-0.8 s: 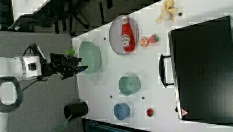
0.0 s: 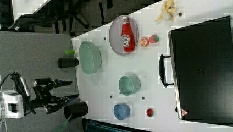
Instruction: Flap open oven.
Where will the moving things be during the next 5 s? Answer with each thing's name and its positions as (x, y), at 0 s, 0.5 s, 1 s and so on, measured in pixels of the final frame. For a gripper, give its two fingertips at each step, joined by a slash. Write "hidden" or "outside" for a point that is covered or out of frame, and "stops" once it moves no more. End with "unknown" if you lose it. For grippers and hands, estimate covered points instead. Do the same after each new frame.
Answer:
oven door with black handle: (168, 71) (168, 71) (168, 71) (168, 71) (168, 71) (168, 71) (168, 71) (166, 70) (163, 70) stops
black two-finger gripper: (79, 95)/(72, 82) (100, 93)/(96, 85) (122, 90)/(120, 86) (144, 84)/(142, 82) (159, 78)/(156, 79) (167, 74)/(164, 76) (169, 73)/(166, 74) (164, 71)/(162, 72) (157, 69)/(155, 70) (150, 67)/(149, 68) (144, 66)/(142, 67)

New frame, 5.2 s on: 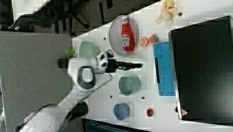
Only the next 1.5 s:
black two-finger gripper: (142, 65)/(139, 66) (118, 65)/(115, 65) (102, 77)/(100, 74) (95, 83)/(93, 79)

